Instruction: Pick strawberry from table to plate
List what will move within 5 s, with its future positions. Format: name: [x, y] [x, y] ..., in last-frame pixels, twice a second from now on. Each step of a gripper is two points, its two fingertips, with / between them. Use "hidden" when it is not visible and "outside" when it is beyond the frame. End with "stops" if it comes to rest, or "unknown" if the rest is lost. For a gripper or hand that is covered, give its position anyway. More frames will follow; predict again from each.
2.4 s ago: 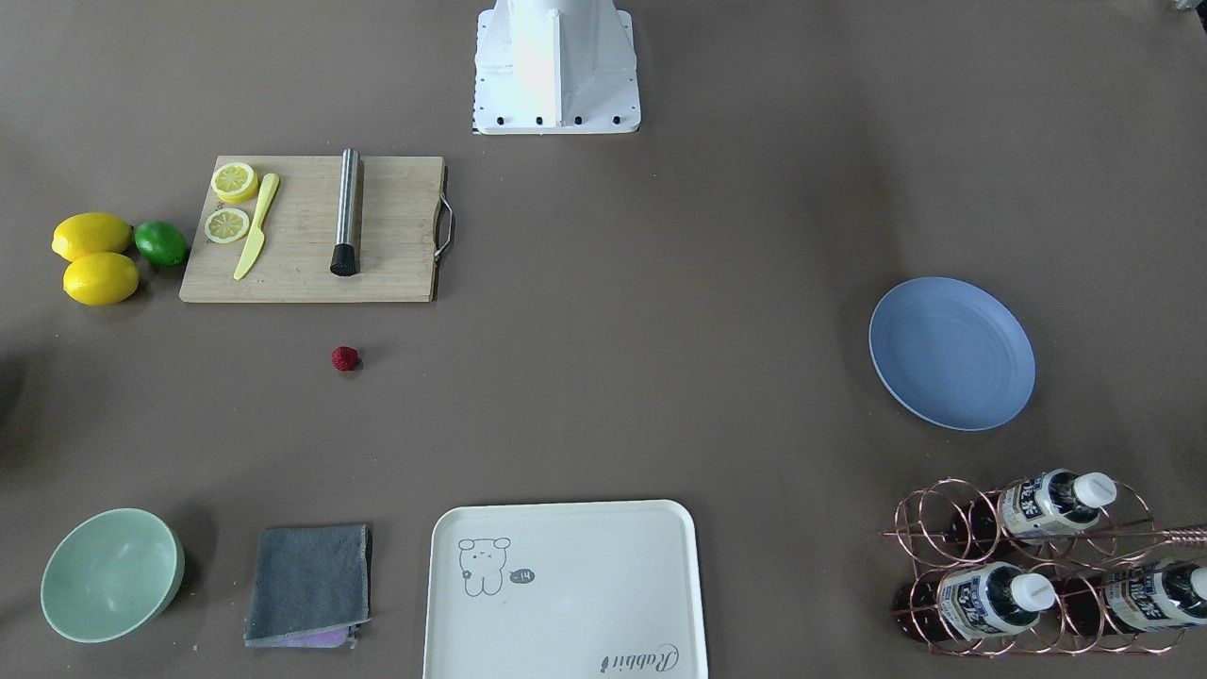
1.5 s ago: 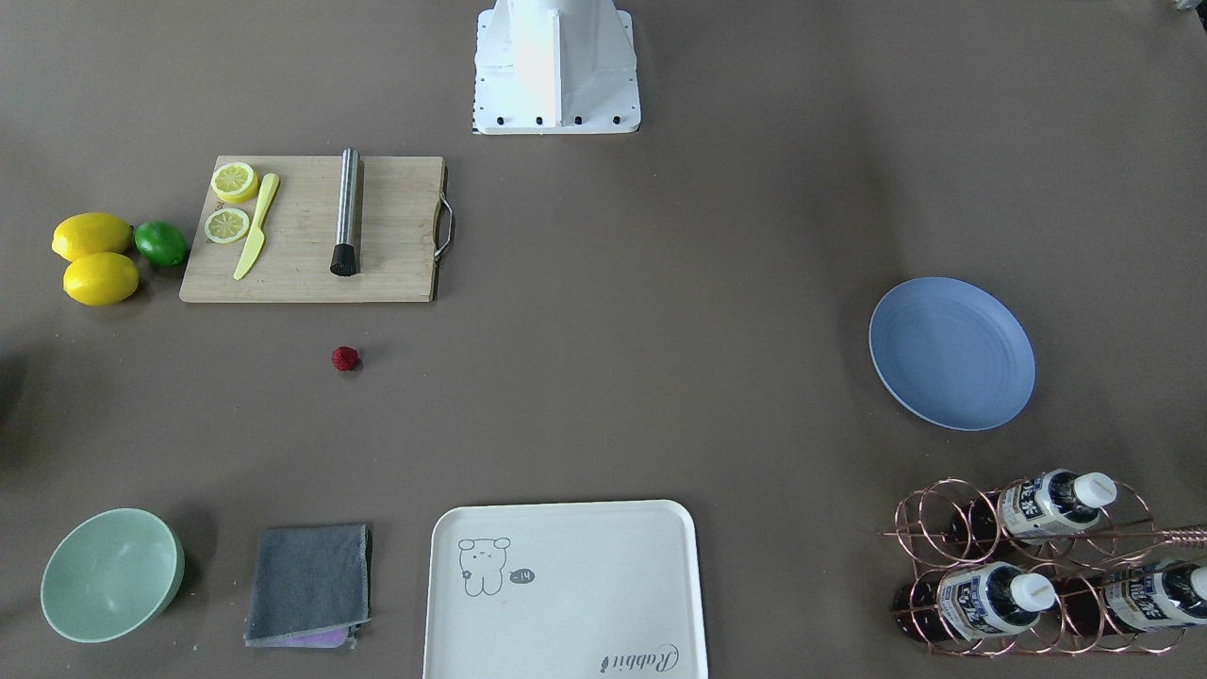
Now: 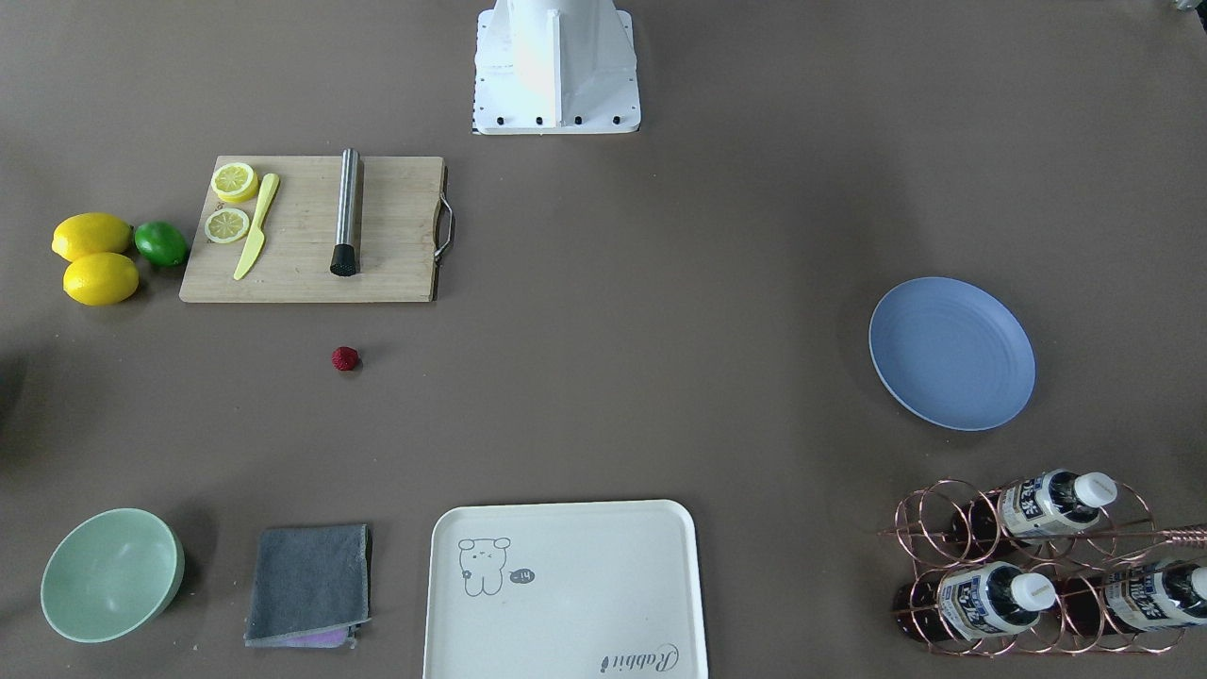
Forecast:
blue plate: [952, 353] [952, 353] [952, 353] [952, 353] [948, 356] [926, 373] [799, 377] [684, 365] [583, 350] [566, 350] [566, 354]
robot's left gripper: outside [1194, 343]/[1119, 327] [1092, 372]/[1029, 361] [1078, 377]/[1020, 369] [1048, 377]/[1014, 371] [1006, 381]/[1001, 380] [893, 385]/[891, 384] [721, 361]/[719, 361] [653, 347]/[651, 347] [672, 357]/[645, 353] [787, 362]/[731, 352]
robot's right gripper: outside outside [31, 346]/outside [85, 354]/[8, 366] [100, 352]/[22, 365] [101, 351]/[24, 365] [119, 348]/[42, 363] [143, 346]/[68, 362] [157, 346]/[82, 362] [185, 343]/[113, 358] [274, 342]/[205, 349]

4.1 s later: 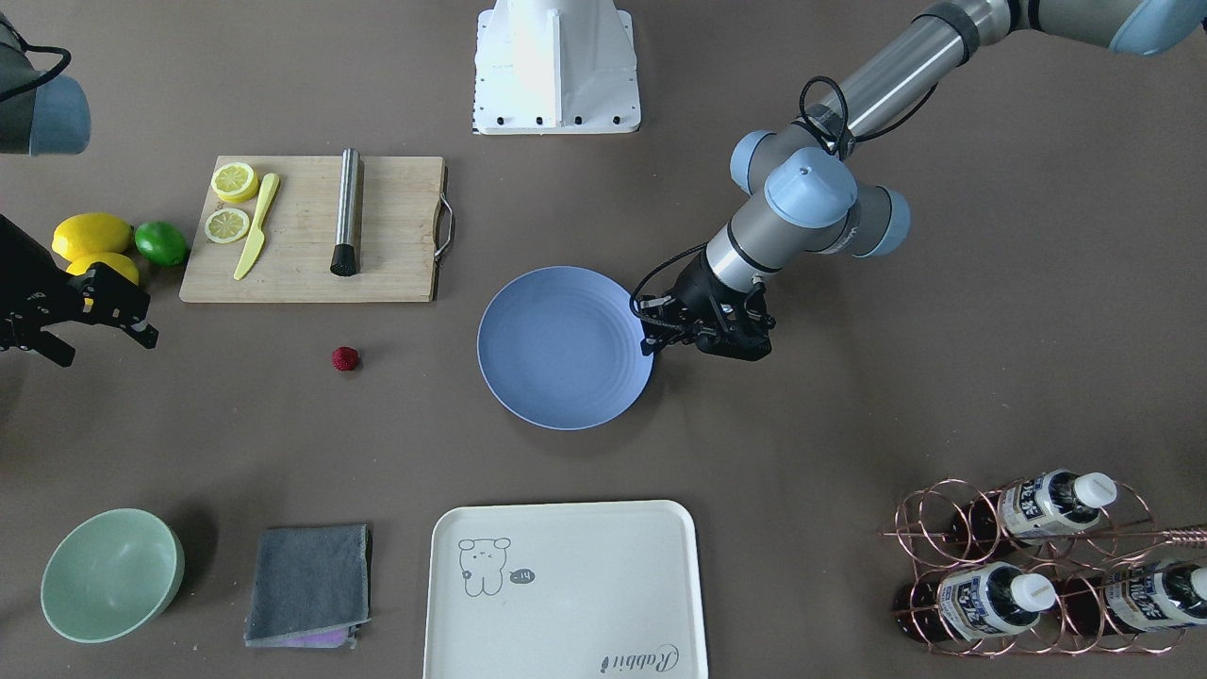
red strawberry: [345, 358] [345, 358] [345, 358] [345, 358] [345, 358] [345, 358] [345, 358] [355, 354] [376, 344] [396, 333] [471, 327]
robot's left gripper: [652, 347]/[649, 347] [680, 358]/[647, 353] [820, 363]/[764, 353] [1120, 344]/[1056, 329] outside outside stops
robot's right gripper: [160, 346]/[85, 362] [195, 342]/[123, 357] [289, 341]/[220, 347] [363, 326]/[295, 325] [372, 340]/[307, 340] [381, 368]/[320, 370] [378, 370]/[318, 372] [377, 367]/[322, 370] [368, 361]/[344, 363] [423, 337]/[397, 339] [538, 330]/[512, 330]

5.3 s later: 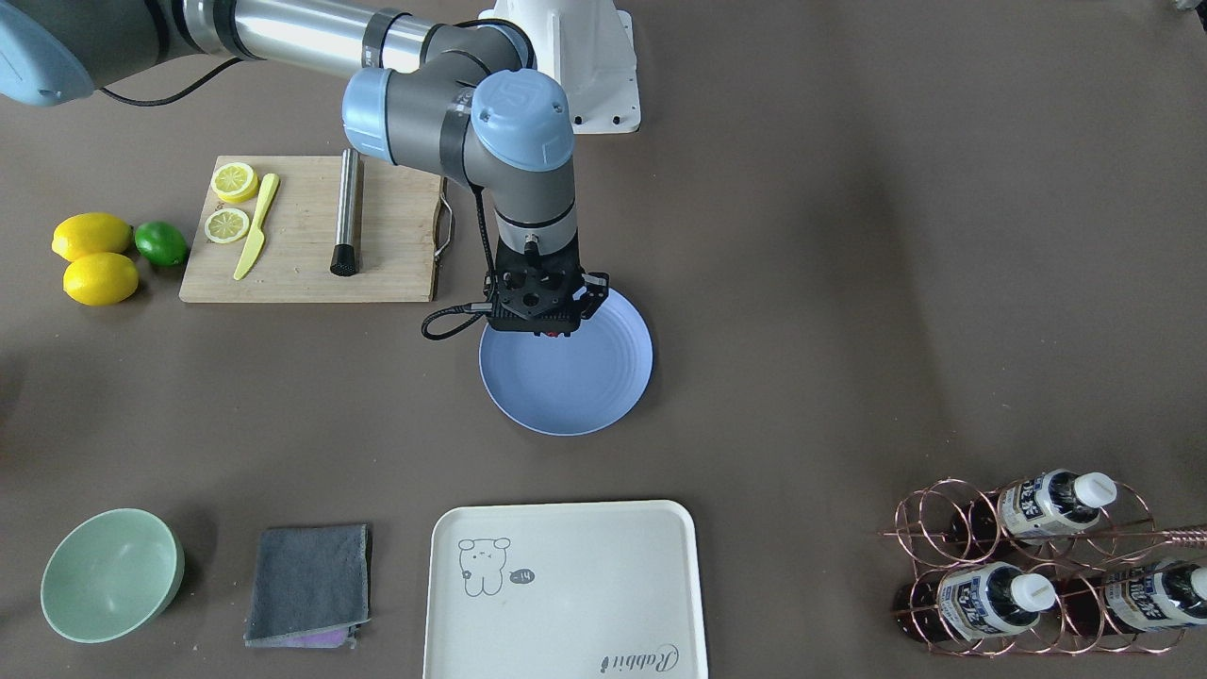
red strawberry: [553, 326] hidden hidden [566, 351] stops
robot's right gripper: [567, 338]/[543, 337] [581, 357]/[558, 356] [575, 364]/[552, 363] [579, 362]/[553, 362] [599, 354]/[534, 354] [508, 383]/[431, 383] [198, 413]/[105, 419] outside outside outside outside

